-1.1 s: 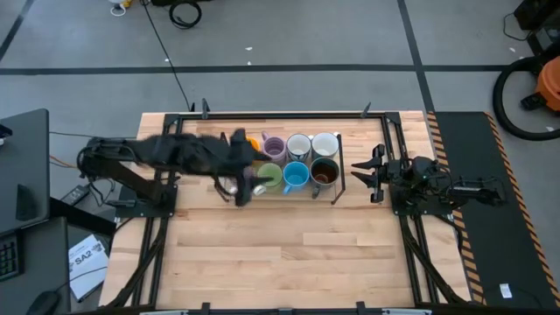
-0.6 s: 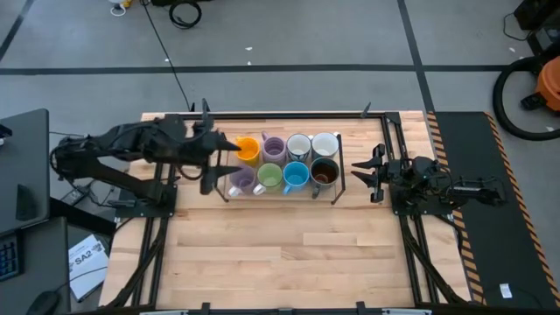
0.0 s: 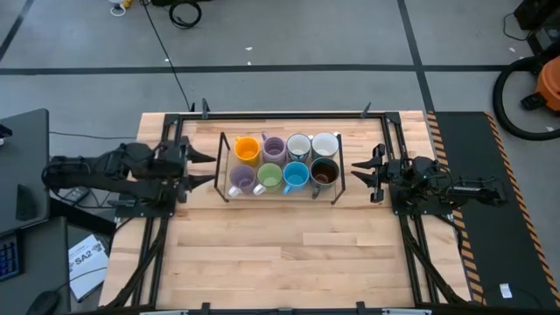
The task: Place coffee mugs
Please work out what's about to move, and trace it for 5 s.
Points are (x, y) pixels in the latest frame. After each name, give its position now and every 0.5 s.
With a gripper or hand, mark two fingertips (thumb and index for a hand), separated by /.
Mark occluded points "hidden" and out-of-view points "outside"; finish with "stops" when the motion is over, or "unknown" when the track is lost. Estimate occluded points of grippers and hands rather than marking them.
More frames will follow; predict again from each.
robot's left gripper: (218, 159)/(218, 175) (210, 166)/(209, 181) (211, 171)/(210, 186) (215, 175)/(215, 189) stops

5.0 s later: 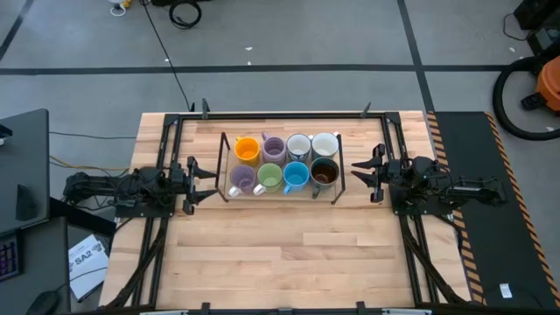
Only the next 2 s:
human hand: outside outside (8, 302)/(19, 293) (21, 313)/(39, 300) (24, 313)/(40, 302)

